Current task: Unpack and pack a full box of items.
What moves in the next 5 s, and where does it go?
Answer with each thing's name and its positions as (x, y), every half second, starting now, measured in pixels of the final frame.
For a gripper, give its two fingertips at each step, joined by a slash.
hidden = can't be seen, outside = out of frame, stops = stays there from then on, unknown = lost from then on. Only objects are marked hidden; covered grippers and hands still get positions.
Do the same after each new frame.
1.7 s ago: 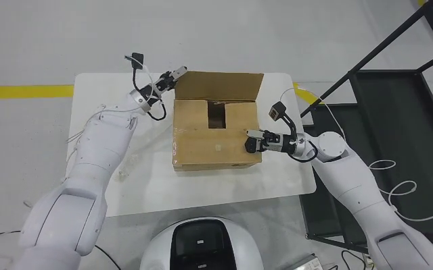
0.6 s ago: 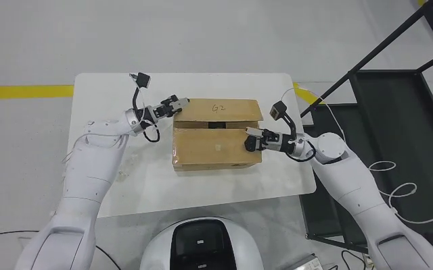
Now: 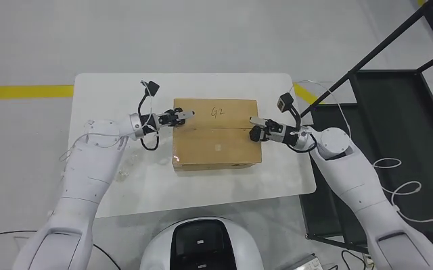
robot's left gripper: (183, 116)/(193, 113) (182, 112)/(190, 109) (161, 103)/(160, 94) (165, 125)/(165, 118) (156, 121)/(155, 114) (152, 131)/(152, 121) (148, 141)/(138, 125) (148, 141)/(138, 125) (148, 141)/(138, 125) (148, 141)/(138, 125) (151, 148)/(143, 130)
robot's right gripper: (251, 118)/(249, 132) (246, 110)/(249, 126) (242, 110)/(246, 125) (241, 110)/(246, 125) (241, 109)/(245, 124) stops

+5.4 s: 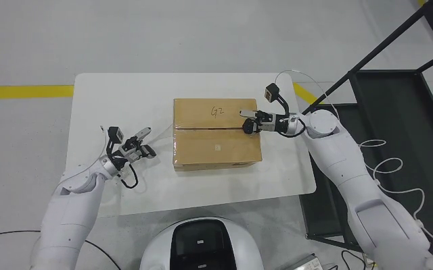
clear tape strip: (158, 137) (155, 133) (152, 128) (149, 124) (158, 122) (166, 121) (175, 120) (184, 124) (186, 127) stops
robot's left gripper: (156, 148)/(148, 128) (154, 148)/(150, 127) (153, 139)/(151, 124) (146, 123)/(146, 122) (150, 112)/(150, 112) (174, 119)/(174, 119) (193, 124)/(193, 124) (201, 127)/(201, 127) (194, 128)/(206, 127) (199, 129)/(215, 133) (200, 132)/(208, 139)

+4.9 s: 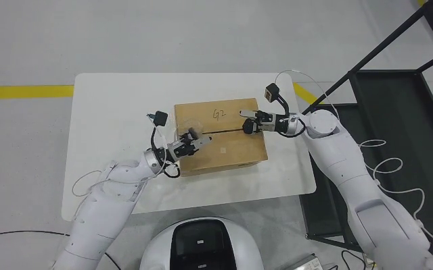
robot's left gripper: (200, 133)/(210, 140) (205, 126)/(211, 130) (179, 120)/(169, 125) (140, 119)/(130, 116) (108, 120)/(90, 114) (108, 120)/(90, 114) (108, 120)/(90, 114) (77, 119)/(51, 112) stops
robot's right gripper: (241, 111)/(242, 126) (241, 111)/(242, 126) (241, 111)/(242, 126) (236, 114)/(239, 126) (210, 125)/(223, 124) (193, 135)/(213, 121) (191, 142)/(210, 121) (183, 146)/(206, 121) (178, 144)/(206, 117) (188, 140)/(218, 115) (199, 131)/(231, 110)

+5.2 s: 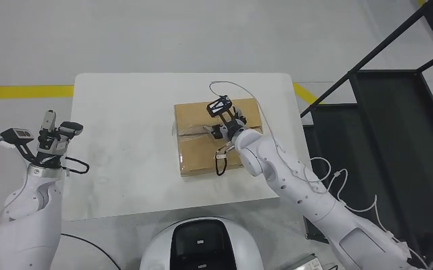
clear tape strip: (195, 132) (194, 132) (193, 133) (191, 133) (199, 132) (208, 130) stops
robot's right gripper: (202, 130)/(235, 110) (209, 127)/(244, 109) (186, 133)/(218, 108) (189, 132)/(222, 109) (206, 128)/(241, 110) (223, 126)/(259, 111) (243, 123)/(281, 115) (220, 123)/(257, 107) (224, 128)/(259, 112) (250, 125)/(288, 118) (238, 123)/(274, 114)

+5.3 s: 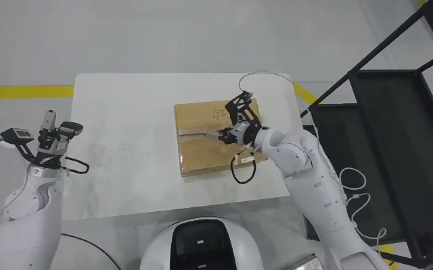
clear tape strip: (210, 130) (210, 130) (210, 130) (212, 130) (216, 130) (218, 129) stops
robot's right gripper: (204, 137)/(231, 116) (174, 150)/(188, 131) (170, 142)/(187, 131) (190, 133)/(206, 127) (219, 124)/(233, 126) (246, 114)/(256, 124) (263, 112)/(268, 113) (229, 111)/(234, 117) (232, 113)/(237, 124) (246, 112)/(247, 122) (270, 111)/(265, 113)

